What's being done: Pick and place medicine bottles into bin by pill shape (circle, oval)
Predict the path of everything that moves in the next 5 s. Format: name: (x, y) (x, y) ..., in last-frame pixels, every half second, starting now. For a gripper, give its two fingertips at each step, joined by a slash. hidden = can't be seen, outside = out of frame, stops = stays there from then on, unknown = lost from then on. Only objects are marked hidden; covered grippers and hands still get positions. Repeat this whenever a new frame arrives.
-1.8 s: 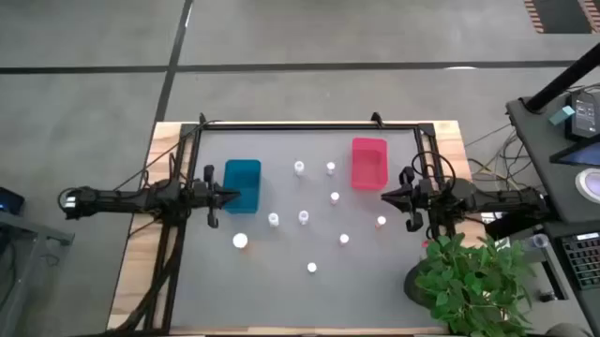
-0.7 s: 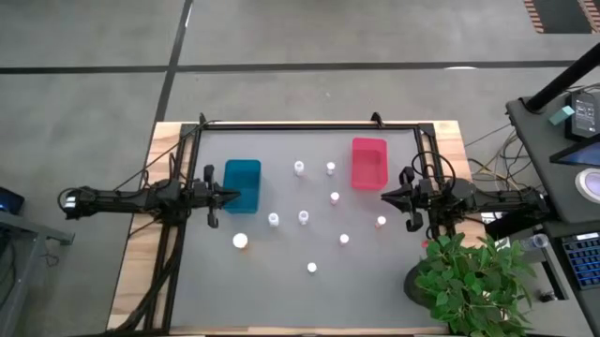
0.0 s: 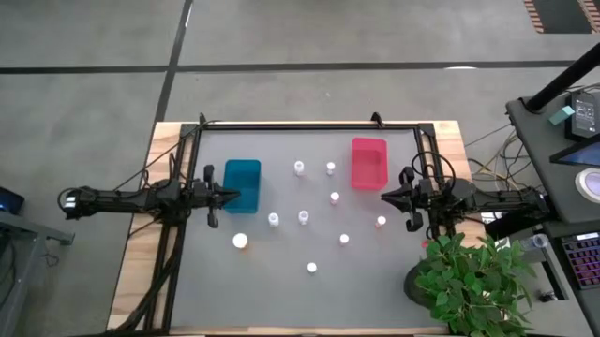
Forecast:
robot's left gripper: (242, 196)/(242, 196) (242, 196)/(242, 196) (242, 196)/(242, 196) (241, 193)/(241, 193) (221, 176)/(221, 176) (212, 167)/(212, 167) (224, 159)/(224, 159) (260, 163)/(260, 163) (291, 173)/(291, 173) (307, 178)/(307, 178) (315, 210)/(315, 210)
robot's right gripper: (378, 200)/(378, 200) (378, 200)/(378, 200) (378, 200)/(378, 200) (378, 200)/(378, 200) (379, 199)/(379, 199) (381, 190)/(381, 190) (390, 181)/(390, 181) (382, 178)/(382, 178) (375, 178)/(375, 178) stops

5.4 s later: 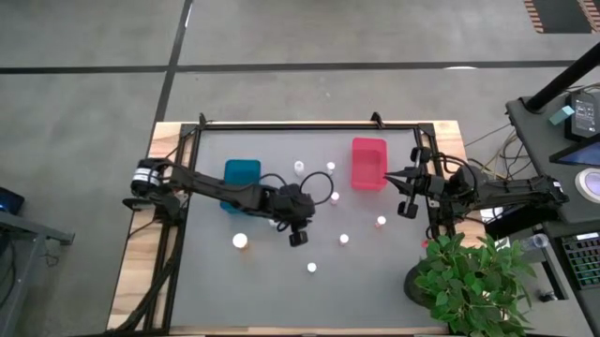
white medicine bottle: hidden (303, 217) (303, 217) hidden hidden hidden (337, 196) (337, 199) (304, 177) hidden hidden
robot's left gripper: (310, 218)/(311, 221) (307, 206)/(309, 222) (303, 208)/(305, 224) (305, 210)/(306, 225) (306, 212)/(307, 219) (327, 190)/(328, 199) (333, 186)/(332, 196) (331, 190)/(329, 201) (303, 170)/(306, 178) (251, 166)/(256, 172) (239, 167)/(245, 172)

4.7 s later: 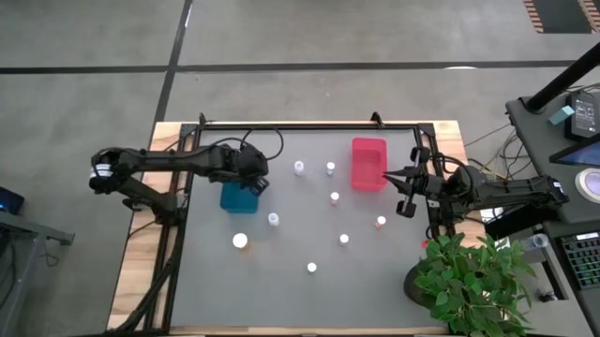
robot's left gripper: (247, 166)/(253, 171) (237, 168)/(243, 171) (232, 168)/(239, 171) (236, 166)/(243, 169) (236, 166)/(245, 170) (235, 163)/(246, 169) (247, 143)/(257, 151) (265, 133)/(272, 145) stops
robot's right gripper: (374, 178)/(374, 178) (374, 178)/(374, 178) (374, 178)/(374, 178) (373, 178)/(373, 178) (373, 178)/(373, 178) (373, 178)/(373, 178) (358, 182)/(358, 182) (335, 182)/(335, 182) (319, 180)/(319, 180) (321, 167)/(321, 167) (329, 161)/(329, 161)

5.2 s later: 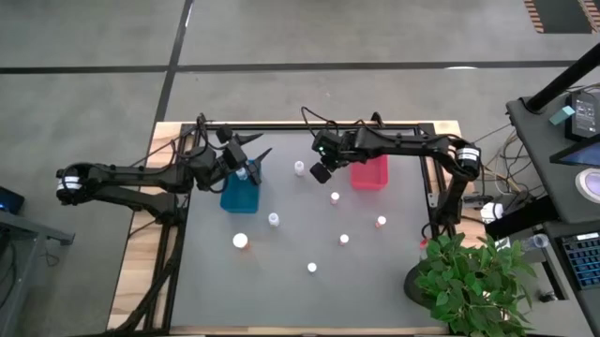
robot's right gripper: (326, 161)/(328, 159) (325, 161)/(332, 156) (324, 161)/(332, 156) (326, 164)/(333, 159) (325, 168)/(332, 164) (327, 168)/(331, 166) (322, 164)/(327, 161) (343, 148)/(348, 145) (360, 148)/(365, 146) (355, 151)/(360, 149) (353, 153)/(360, 150)

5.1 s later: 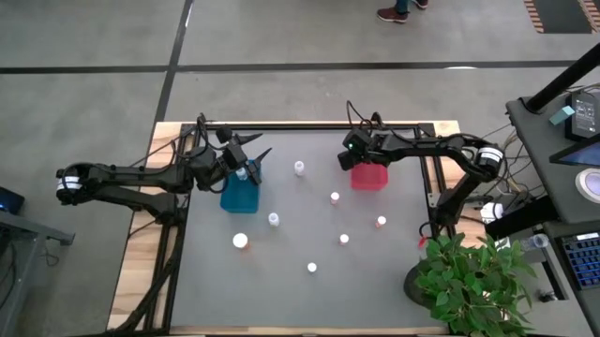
robot's left gripper: (263, 134)/(271, 147) (263, 134)/(271, 147) (266, 137)/(274, 149) (276, 149)/(283, 160) (284, 153)/(291, 163) (294, 154)/(301, 164) (299, 162)/(306, 169) (300, 158)/(306, 163) (300, 154)/(310, 159) (296, 155)/(309, 161) (295, 159)/(308, 165)
robot's right gripper: (353, 153)/(360, 150) (356, 144)/(364, 141) (350, 164)/(356, 157) (348, 185)/(350, 176) (360, 182)/(361, 173) (372, 180)/(373, 172) stops

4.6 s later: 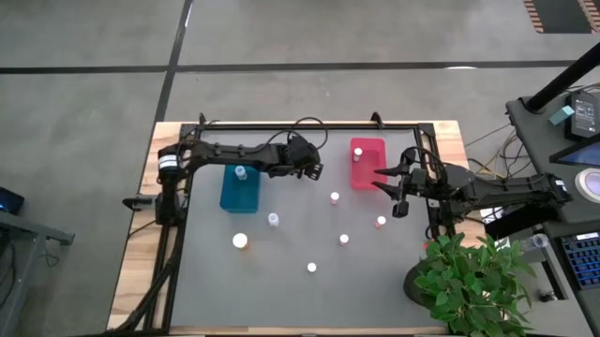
robot's left gripper: (296, 156)/(309, 162) (294, 160)/(307, 166) (293, 162)/(304, 168) (296, 165)/(302, 168) (301, 163)/(307, 166) (272, 169)/(278, 174) (242, 178)/(249, 181) (240, 183)/(247, 186) (243, 178)/(250, 180) stops

